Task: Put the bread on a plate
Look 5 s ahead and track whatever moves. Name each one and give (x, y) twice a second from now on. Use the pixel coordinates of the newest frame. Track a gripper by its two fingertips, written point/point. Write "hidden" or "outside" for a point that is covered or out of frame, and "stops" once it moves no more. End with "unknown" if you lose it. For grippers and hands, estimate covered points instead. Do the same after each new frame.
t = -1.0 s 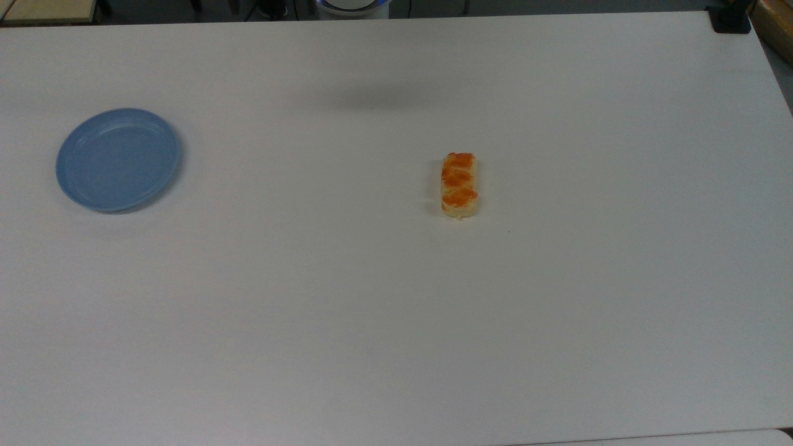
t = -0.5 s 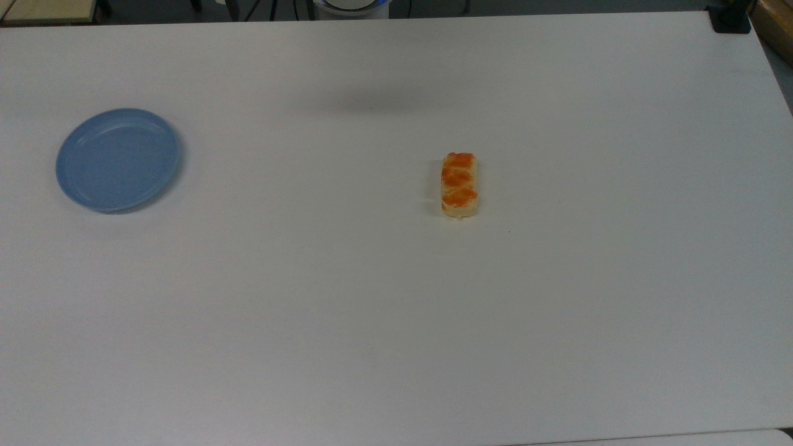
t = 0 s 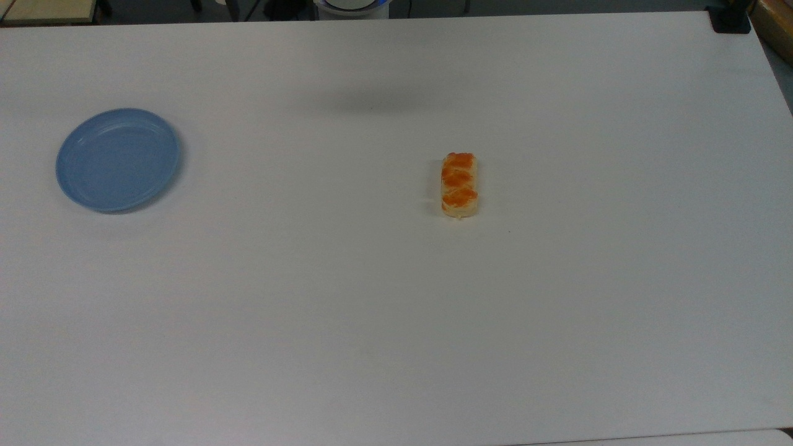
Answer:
golden bread roll: (460, 185) (460, 185) (460, 185) (460, 185) (460, 185) (460, 185) (460, 185) (460, 185) (459, 185) (457, 186) (418, 183)
gripper: (240, 23)/(311, 22) (254, 30)/(322, 27) (298, 56)/(363, 48) (320, 72)/(384, 71) (368, 100)/(427, 105) (417, 129)/(473, 137) (428, 158)/(480, 170) (440, 171)/(490, 183) (446, 173)/(491, 182) (436, 177)/(480, 185) (427, 184)/(447, 188)

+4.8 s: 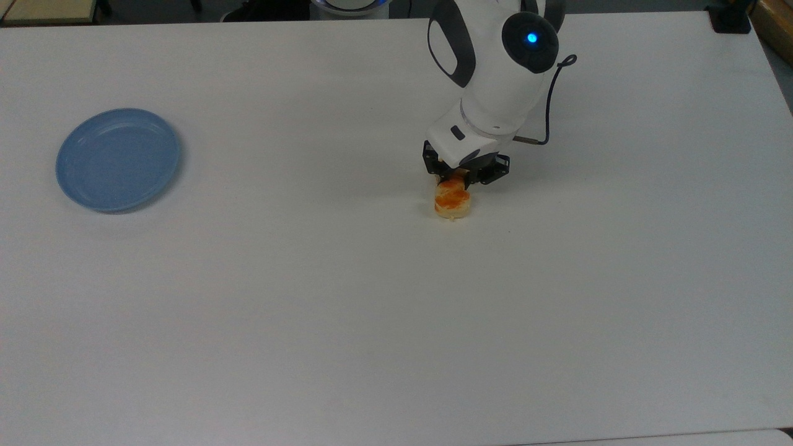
golden bread roll: (452, 187) (364, 176) (260, 162) (166, 140) (111, 136) (108, 149) (114, 154) stops
gripper: (444, 182)/(465, 186) (374, 177)/(396, 181) (253, 161)/(278, 164) (150, 132)/(174, 135) (102, 124)/(124, 128) (102, 142)/(123, 146) (95, 142)/(134, 150) (81, 137)/(135, 149) (94, 93)/(150, 114) (157, 40)/(216, 70) (211, 28)/(278, 50)

